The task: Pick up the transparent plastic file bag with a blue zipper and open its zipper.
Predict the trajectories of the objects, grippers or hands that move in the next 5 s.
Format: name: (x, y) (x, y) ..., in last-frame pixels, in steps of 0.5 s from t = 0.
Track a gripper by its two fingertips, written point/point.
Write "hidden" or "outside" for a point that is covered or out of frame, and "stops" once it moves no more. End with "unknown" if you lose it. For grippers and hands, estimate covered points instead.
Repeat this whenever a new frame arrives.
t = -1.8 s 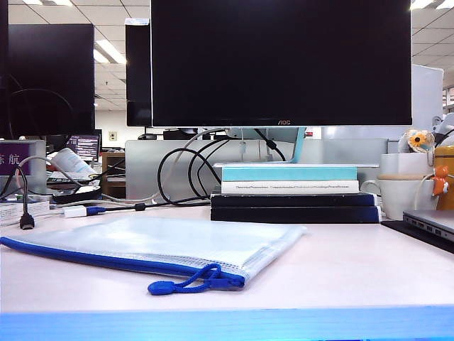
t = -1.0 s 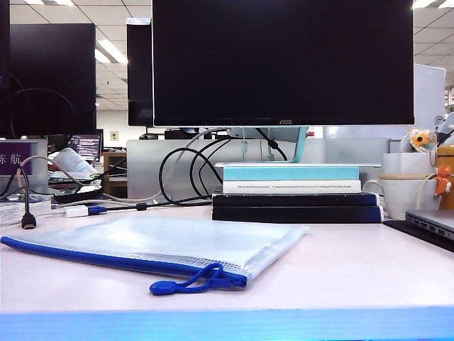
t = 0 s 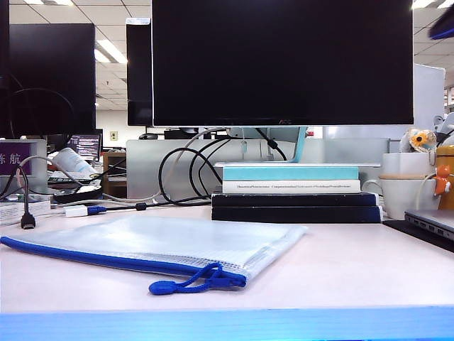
robot's left gripper: outside (107, 111)/(108, 110) (218, 171)/(219, 171) (204, 176)/(205, 176) (201, 191)/(201, 191) (86, 76)/(86, 76) (52, 65)/(53, 65) (95, 58)/(96, 58) (179, 156)/(179, 156) (187, 186)/(188, 186) (191, 180)/(191, 180)
robot's right gripper: (429, 29)/(430, 30) (401, 33)/(402, 34) (411, 55)/(411, 56) (415, 66)/(416, 67) (390, 100)/(391, 101) outside outside (441, 46)/(442, 47) (309, 154)/(310, 156) (283, 177)/(298, 206) (274, 197)/(292, 231)

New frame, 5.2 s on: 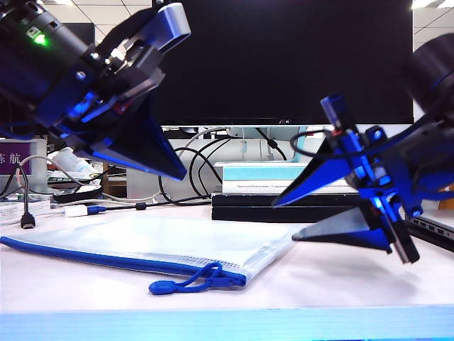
transparent file bag with blue zipper: (167, 246) (167, 246) (167, 246) (167, 246) (167, 246) (166, 245) (161, 246) (161, 238) (157, 212) (157, 186) (153, 175)
robot's left gripper: (192, 177)/(193, 177) (195, 171)/(196, 171) (196, 169)/(197, 169) (195, 169)/(196, 169) (194, 169)/(194, 169) (193, 169)/(194, 169) (193, 169)/(194, 169) (177, 170)/(213, 168) (160, 177)/(205, 185) (169, 171)/(218, 171) (187, 147)/(242, 129)
robot's right gripper: (272, 203)/(289, 236) (267, 214)/(285, 246) (246, 216)/(264, 248) (252, 230)/(272, 259) (257, 242)/(279, 270) (250, 242)/(274, 270) (252, 258)/(254, 261) (248, 250)/(249, 251) (230, 191)/(231, 192) (230, 137)/(230, 138) (226, 111)/(227, 112)

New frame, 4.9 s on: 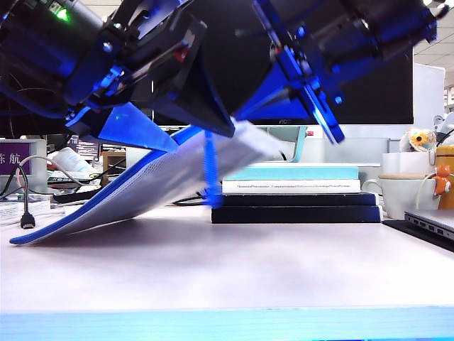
transparent file bag with blue zipper: (154, 178) (152, 165) (153, 158) (155, 152) (164, 153) (175, 154) (178, 155) (189, 182) (188, 183) (184, 188) (184, 190)
robot's left gripper: (186, 149)/(241, 132) (185, 140)/(241, 121) (195, 120)/(236, 103) (207, 115)/(217, 111) (206, 114)/(207, 114) (200, 126)/(201, 125) (206, 108)/(207, 108) (208, 92)/(210, 92) (208, 92)/(210, 92) (235, 58)/(236, 58) (201, 108)/(202, 107)
robot's right gripper: (228, 117)/(229, 118) (219, 87)/(220, 88) (216, 82)/(216, 83) (216, 64)/(217, 65) (220, 51)/(221, 52) (235, 70)/(236, 71) (235, 70)/(237, 73) (222, 48)/(245, 90) (236, 66)/(258, 108) (245, 73)/(263, 117) (257, 46)/(267, 81)

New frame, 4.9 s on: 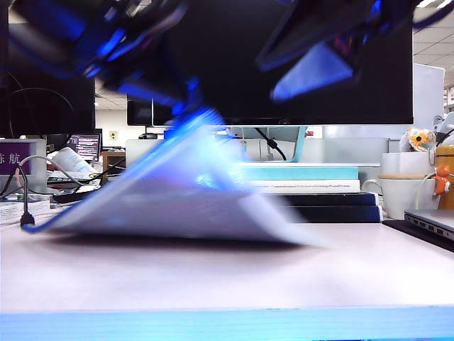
transparent file bag with blue zipper: (182, 193) (193, 179) (204, 164) (210, 160) (210, 158) (211, 159) (217, 164) (223, 156) (230, 137) (238, 119) (247, 110)
robot's left gripper: (205, 102)/(206, 102) (224, 75)/(225, 75) (236, 51)/(236, 50) (242, 39)/(243, 38) (243, 32)/(244, 30) (242, 29)/(243, 28) (217, 83)/(217, 82) (195, 114)/(196, 113) (146, 151)/(147, 151) (85, 160)/(86, 160) (65, 162)/(66, 163)
robot's right gripper: (254, 57)/(266, 93) (250, 35)/(259, 68) (241, 30)/(250, 61) (240, 43)/(250, 71) (237, 55)/(245, 75) (221, 71)/(221, 72) (226, 81)/(226, 82) (228, 71)/(228, 71) (224, 15)/(225, 16) outside outside

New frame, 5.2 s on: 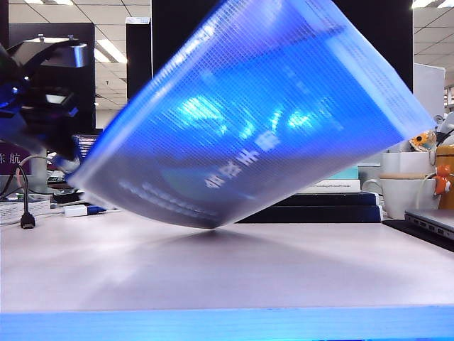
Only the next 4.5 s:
transparent file bag with blue zipper: (251, 111) (289, 152) (322, 191) (327, 253) (326, 267) stops
robot's left gripper: (57, 159)/(76, 164) (79, 111)/(123, 99) (74, 65)/(116, 46) (74, 65)/(116, 46) outside outside outside outside outside outside
robot's right gripper: outside (279, 44)/(279, 45) (317, 132)/(319, 132) outside/(293, 31) outside outside outside outside outside outside

